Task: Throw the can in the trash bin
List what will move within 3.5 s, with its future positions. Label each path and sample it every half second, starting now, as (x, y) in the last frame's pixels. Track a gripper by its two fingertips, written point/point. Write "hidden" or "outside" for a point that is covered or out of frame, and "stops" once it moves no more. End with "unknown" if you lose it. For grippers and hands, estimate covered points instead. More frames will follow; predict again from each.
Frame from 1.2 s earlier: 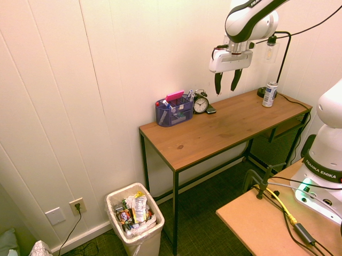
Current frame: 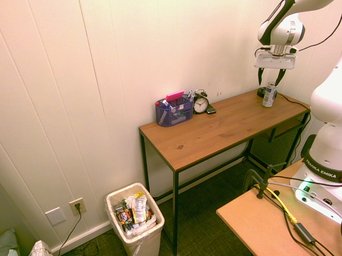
white and blue can: (270, 94) (270, 94) (270, 94) (262, 90) (249, 84) (206, 91) (152, 104) (134, 113)
robot gripper: (260, 85)/(275, 86) (263, 87)/(276, 88) (266, 88)/(277, 90) (259, 86)/(269, 86) (245, 80)/(256, 79) (201, 87)/(213, 85) (146, 100)/(160, 95) (127, 110)/(141, 104)

